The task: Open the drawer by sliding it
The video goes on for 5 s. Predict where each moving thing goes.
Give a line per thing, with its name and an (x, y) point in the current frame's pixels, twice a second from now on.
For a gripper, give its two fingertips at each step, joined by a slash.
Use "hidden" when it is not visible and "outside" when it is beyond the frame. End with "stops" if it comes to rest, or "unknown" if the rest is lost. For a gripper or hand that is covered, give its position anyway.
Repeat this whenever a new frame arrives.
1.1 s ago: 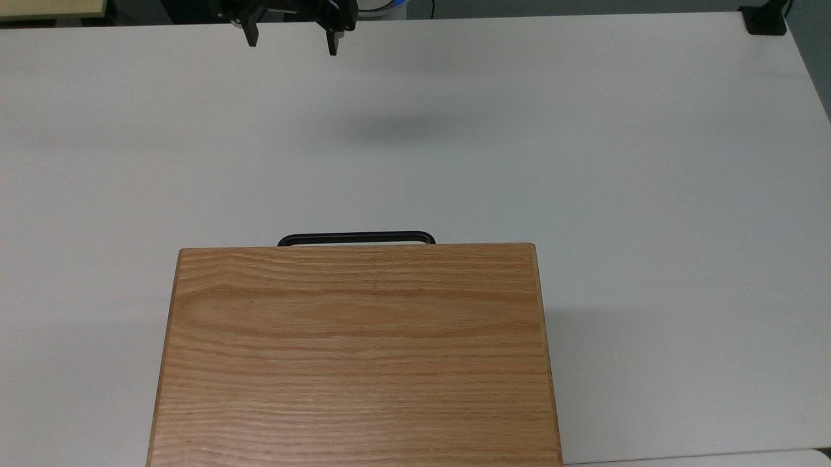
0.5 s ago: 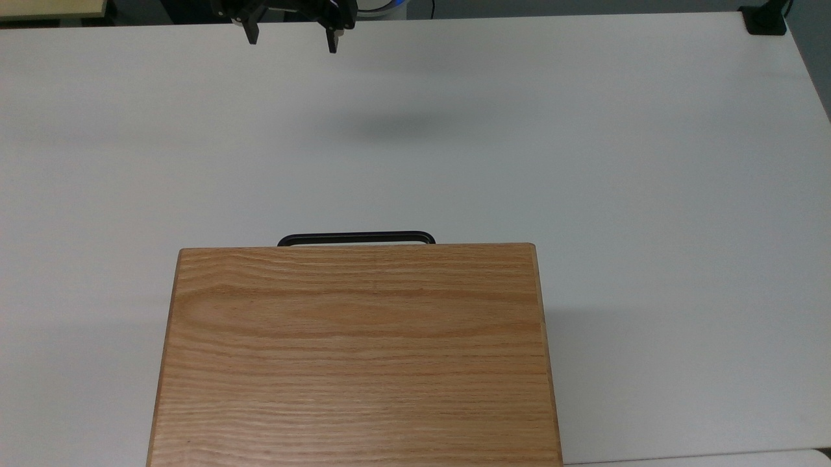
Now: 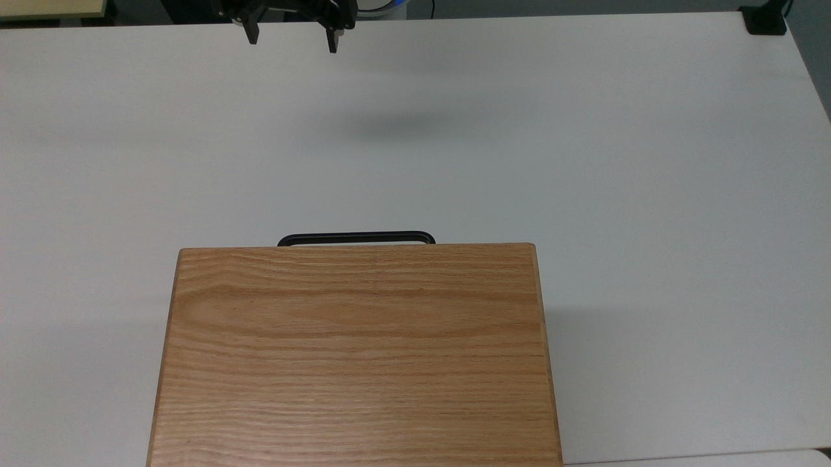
wooden drawer with black handle: (357, 355) (357, 355) (357, 355) (357, 355) (357, 355) (357, 355) (357, 355) (357, 355) (358, 317) (358, 249) (354, 180)
black two-finger gripper: (253, 43)/(332, 52) (250, 41)/(329, 49) (238, 41)/(318, 47) (240, 51)/(315, 63) (262, 86)/(315, 121) (322, 153)/(340, 187) (340, 208)/(353, 235) (350, 232)/(359, 250) (348, 201)/(355, 215) (348, 139)/(355, 152) (343, 75)/(349, 87)

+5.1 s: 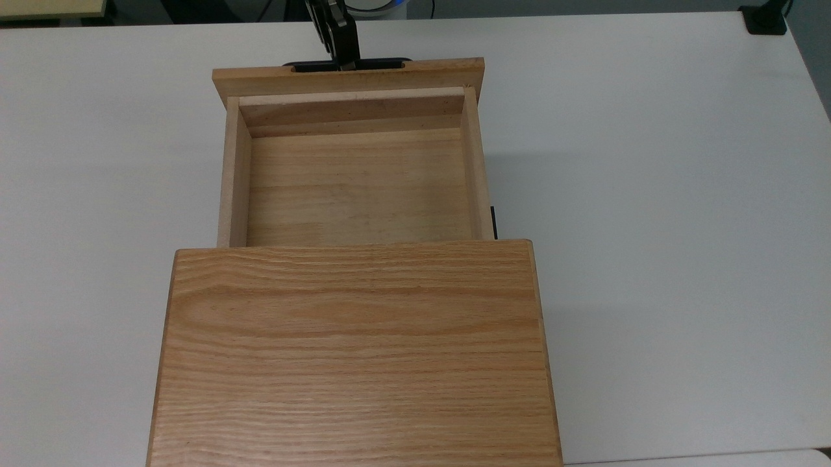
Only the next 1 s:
black two-finger gripper: (341, 61)/(348, 73) (343, 51)/(367, 68) outside

